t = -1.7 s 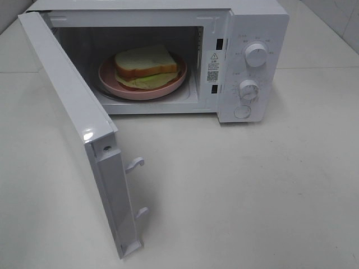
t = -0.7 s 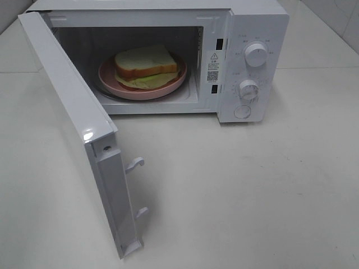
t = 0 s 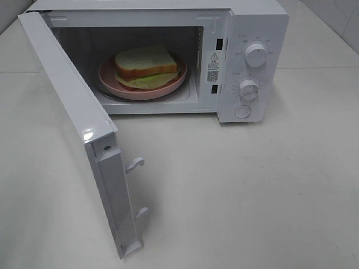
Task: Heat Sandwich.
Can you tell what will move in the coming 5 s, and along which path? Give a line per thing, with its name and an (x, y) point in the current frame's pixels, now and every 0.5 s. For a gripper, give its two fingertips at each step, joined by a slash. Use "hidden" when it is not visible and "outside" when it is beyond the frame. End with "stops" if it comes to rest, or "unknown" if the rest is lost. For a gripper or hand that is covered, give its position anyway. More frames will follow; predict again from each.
white microwave door: (77, 126) (77, 126) (77, 126) (77, 126) (77, 126) (77, 126) (81, 124) (127, 91) (132, 73) (132, 73) (132, 70)
left gripper: outside outside outside outside outside (6, 101)/(8, 106) (52, 98)/(53, 103) (96, 86)/(98, 90) (140, 72)/(143, 75) (173, 60)/(177, 63) (200, 57)/(204, 60)

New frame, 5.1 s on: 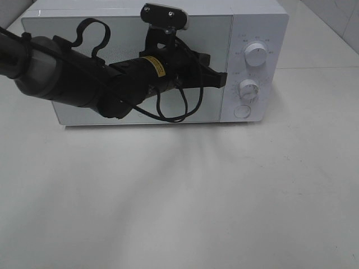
left gripper: (205, 57)/(209, 59) (208, 57)/(213, 59) (206, 54)/(211, 57) (185, 62)/(190, 65) (163, 74)/(171, 77) outside outside outside outside outside outside

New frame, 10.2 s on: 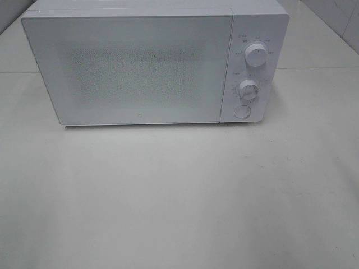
right gripper: outside outside outside outside (284, 100)/(334, 97) (266, 119)/(316, 118) (260, 126)/(312, 126) (259, 115)/(307, 115) (251, 100)/(292, 100) (243, 95)/(282, 95) (234, 90)/(272, 90)

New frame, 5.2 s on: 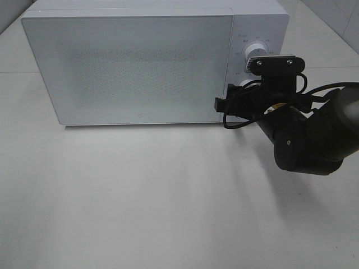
right gripper: (231, 88)/(268, 88) (231, 89)/(267, 89) (234, 89)/(264, 89) (239, 88)/(258, 90) (240, 86)/(258, 92) (241, 84)/(257, 94) (243, 82)/(255, 97) (247, 80)/(251, 99) (251, 80)/(247, 99) stops

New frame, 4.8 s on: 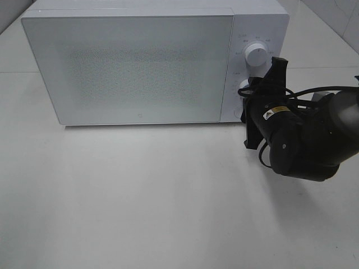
right gripper: (252, 80)/(246, 99) (251, 76)/(244, 103) (249, 73)/(242, 107) (247, 72)/(242, 112) (243, 82)/(250, 122) (241, 94)/(256, 127) (254, 117)/(261, 119) (296, 144)/(302, 151) (325, 134)/(331, 143) outside outside

